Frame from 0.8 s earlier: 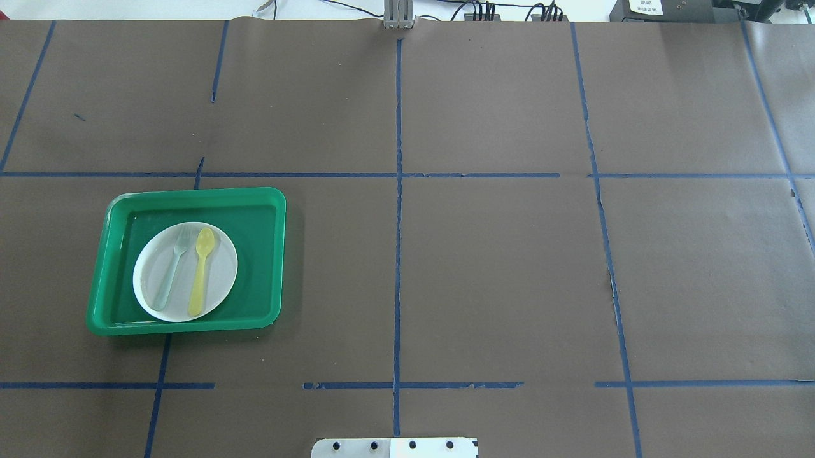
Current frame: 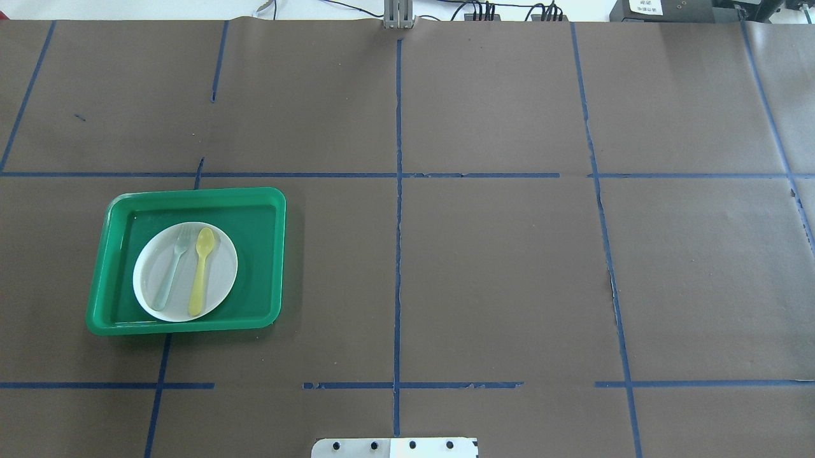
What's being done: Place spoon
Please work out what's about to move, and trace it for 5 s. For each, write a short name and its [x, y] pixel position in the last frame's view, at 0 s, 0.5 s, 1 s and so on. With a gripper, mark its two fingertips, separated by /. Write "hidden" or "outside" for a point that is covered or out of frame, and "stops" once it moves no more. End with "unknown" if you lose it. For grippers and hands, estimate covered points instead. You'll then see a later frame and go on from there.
yellow plastic spoon: [201, 268] [201, 268] [201, 268] [201, 268] [201, 268] [199, 267] [195, 266] [203, 264] [230, 261] [257, 259] [266, 258]
robot's left gripper: outside outside/[20, 199] [101, 241]/[151, 239] [166, 262]/[208, 260] [182, 267]/[212, 265] [186, 271]/[214, 270] [193, 272]/[201, 272] [197, 263]/[205, 263] [235, 252]/[243, 252] [233, 254]/[262, 252] [193, 226]/[243, 223]

